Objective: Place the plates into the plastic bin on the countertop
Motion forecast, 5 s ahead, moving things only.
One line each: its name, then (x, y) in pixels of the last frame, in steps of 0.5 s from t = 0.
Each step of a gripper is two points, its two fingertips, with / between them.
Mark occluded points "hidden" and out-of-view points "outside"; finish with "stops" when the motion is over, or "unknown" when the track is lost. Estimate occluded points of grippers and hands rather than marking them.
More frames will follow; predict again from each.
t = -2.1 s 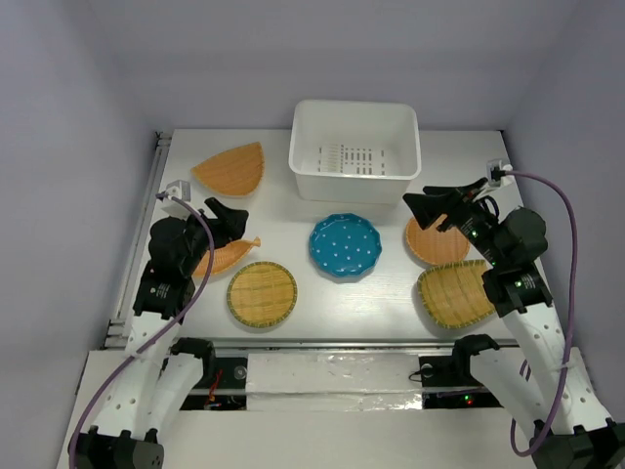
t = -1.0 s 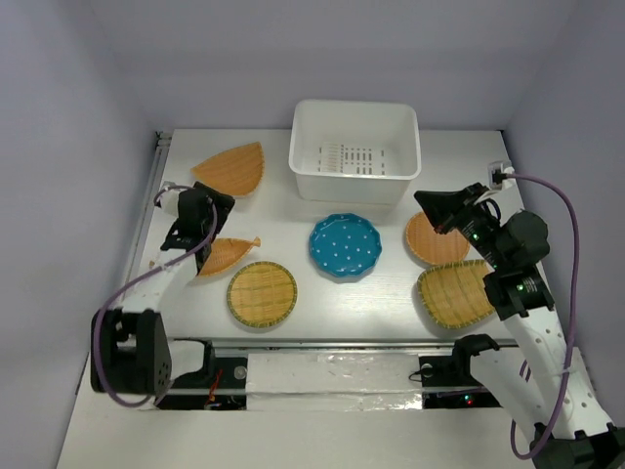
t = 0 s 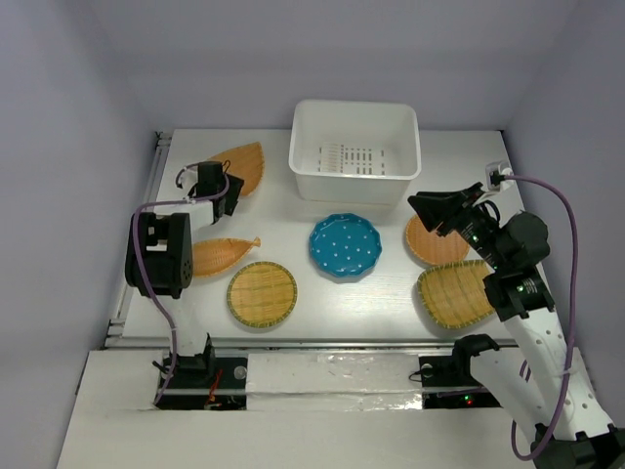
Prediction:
triangular orange woven plate: (232, 170) (226, 158) (223, 101) (359, 76) (363, 144) (359, 155) (356, 161) stops
robot's left gripper: (234, 200)/(240, 183) (233, 194)/(234, 191) (222, 137)/(223, 134) (327, 102)/(330, 101) (335, 159)/(338, 158) (331, 158)/(343, 154) (314, 90)/(333, 88) (272, 207)/(274, 208) (257, 241)/(260, 241) (259, 248)/(264, 249) (259, 249)/(265, 250)
robot's right gripper: (410, 196)/(417, 193) (408, 198)/(415, 194) (409, 198)/(409, 198) (410, 197)/(410, 197) (410, 196)/(410, 196) (410, 194)/(410, 194) (406, 193)/(406, 193) (394, 214)/(399, 214) (376, 237)/(389, 243) (378, 250)/(389, 255) (375, 247)/(382, 251)

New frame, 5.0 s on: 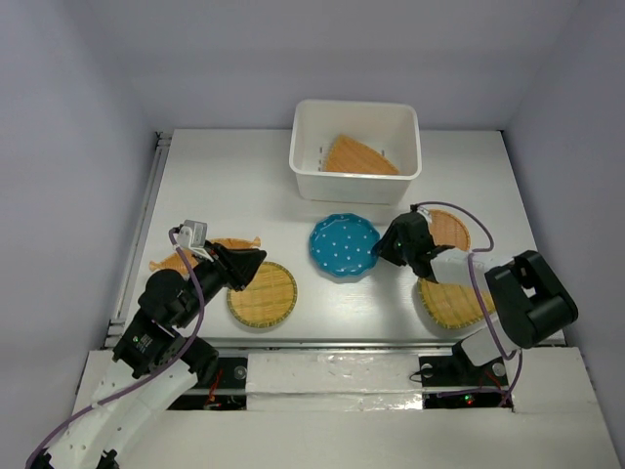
blue polka-dot plate: (345, 245) (342, 238) (344, 229) (330, 164) (352, 127) (354, 153) (352, 162) stops
robot's left gripper: (259, 249)/(265, 250) (257, 248)/(264, 249) (246, 246)/(260, 247) (232, 245)/(252, 244) (231, 245)/(251, 245) (231, 246)/(252, 245) (230, 245)/(251, 244) (231, 245)/(251, 244) (236, 244)/(242, 243) (228, 242)/(232, 241) (230, 241)/(239, 240)
robot's right gripper: (375, 247)/(382, 251) (376, 249)/(376, 249) (377, 235)/(377, 235) (371, 166)/(371, 166) (386, 131)/(386, 132) (384, 154)/(385, 154) (380, 164)/(380, 164) (376, 138)/(394, 146) (342, 172)/(342, 172) (290, 265)/(305, 263) (281, 289)/(288, 289)

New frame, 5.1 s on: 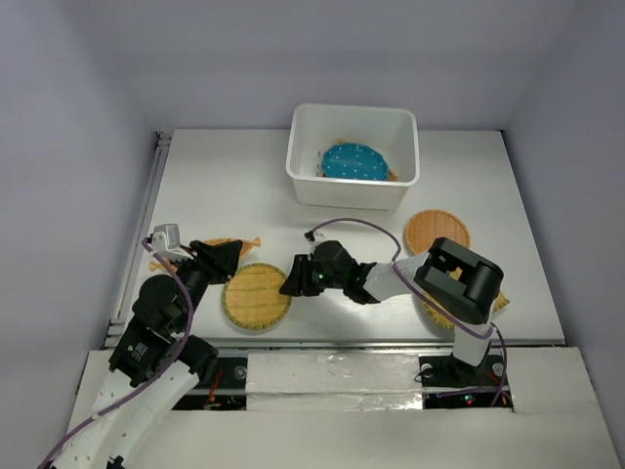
round yellow bamboo plate: (257, 296) (284, 249) (331, 172) (356, 146) (358, 160) stops
fish-shaped orange woven plate: (206, 257) (206, 257) (206, 257) (206, 257) (206, 257) (206, 257) (206, 257) (206, 257) (206, 260) (231, 232) (298, 159)
robot's left gripper: (230, 242)/(240, 240) (227, 242)/(236, 240) (225, 243)/(235, 242) (225, 244)/(235, 243) (225, 244)/(235, 243) (225, 243)/(232, 243) (218, 242)/(222, 242) (217, 243)/(223, 242) (217, 243)/(224, 242) (215, 242)/(222, 241) (204, 243)/(215, 241)
robot's right gripper: (280, 290)/(287, 290) (300, 283)/(300, 283) (373, 160)/(373, 160) (375, 155)/(375, 155) (371, 160)/(384, 165) (389, 142)/(389, 142) (269, 239)/(284, 237) (240, 253)/(258, 255) (235, 254)/(243, 256) (250, 247)/(252, 248) (342, 153)/(343, 154)

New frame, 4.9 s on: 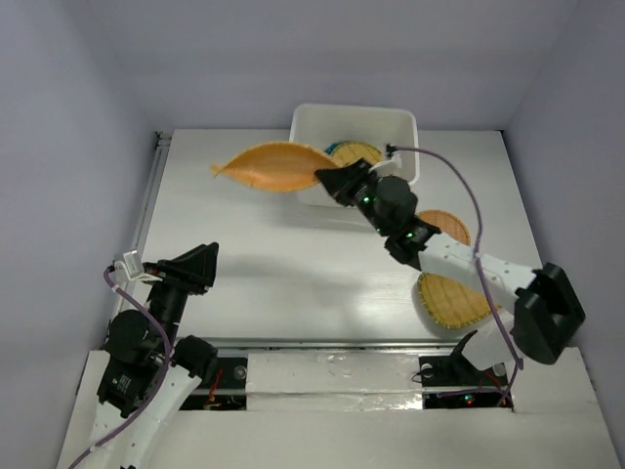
fish-shaped orange woven plate: (278, 166) (354, 144) (354, 160) stops
round orange woven plate: (437, 237) (437, 237) (437, 237) (437, 237) (437, 237) (437, 237) (437, 237) (438, 237) (438, 237) (423, 238) (391, 235)
robot's left gripper: (204, 243)/(215, 241) (205, 243)/(217, 241) (206, 242)/(218, 240) (207, 241)/(219, 238) (245, 229)/(247, 228) (341, 242)/(345, 242) (380, 242)/(396, 242) (398, 243)/(415, 241) (410, 240)/(420, 238) (397, 242)/(400, 241) (360, 237)/(363, 236)
robot's right gripper: (317, 170)/(319, 171) (386, 153)/(387, 155) (373, 154)/(383, 162) (384, 147)/(397, 156) (422, 169)/(422, 169) (449, 180)/(449, 180) (450, 186)/(453, 187) (449, 188)/(452, 188) stops

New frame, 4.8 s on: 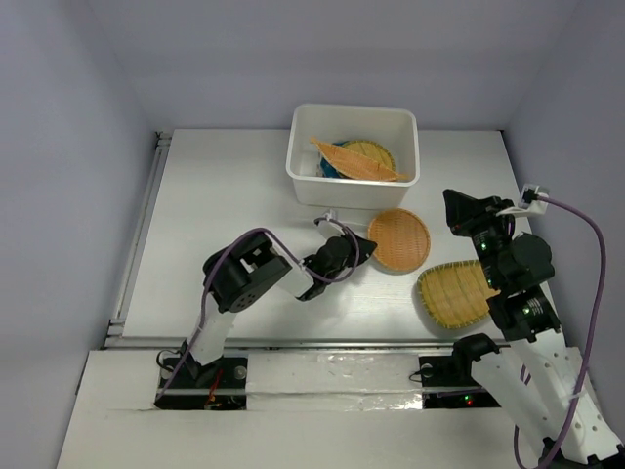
round orange woven plate: (398, 239) (380, 229) (368, 190) (359, 154) (365, 161) stops
scoop-shaped yellow bamboo plate: (461, 294) (461, 294) (461, 294) (461, 294) (461, 294) (461, 294) (461, 294) (461, 294) (466, 302) (421, 268) (362, 214)
robot's left gripper: (373, 243)/(376, 241) (350, 233)/(352, 232) (324, 151)/(327, 150) (335, 151)/(338, 150) (313, 155)/(329, 150) (379, 238)/(382, 239) (411, 281)/(427, 291) (416, 287)/(430, 295) (439, 279)/(442, 281) (380, 265)/(383, 266) (327, 209)/(331, 209)
robot's right gripper: (446, 189)/(449, 189) (453, 191)/(455, 192) (455, 190)/(457, 191) (455, 190)/(457, 191) (455, 190)/(457, 191) (464, 192)/(464, 192) (468, 194)/(468, 194) (467, 194)/(467, 194) (466, 194)/(467, 194) (470, 195)/(470, 195) (478, 197)/(478, 197)

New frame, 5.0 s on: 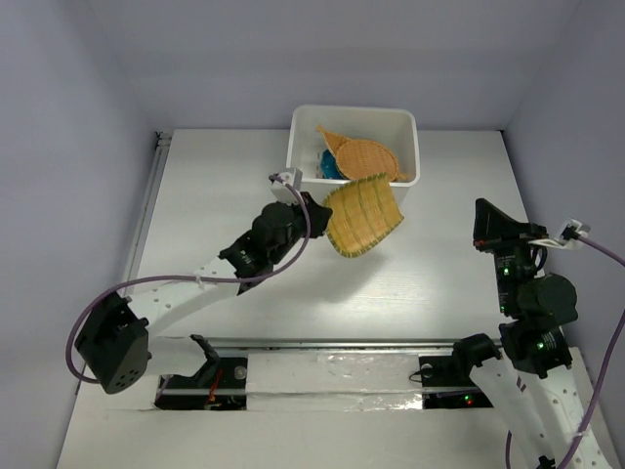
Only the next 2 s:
scoop-shaped yellow bamboo plate: (362, 215) (355, 129) (357, 149) (351, 153) (345, 153)
robot's left gripper: (327, 208)/(331, 208) (320, 123)/(323, 122) (324, 141)/(332, 139) (285, 124)/(317, 118) (231, 179)/(266, 173)
robot's right gripper: (478, 197)/(478, 197) (472, 196)/(472, 196) (470, 195)/(470, 195) (469, 195)/(470, 195) (463, 194)/(477, 199)

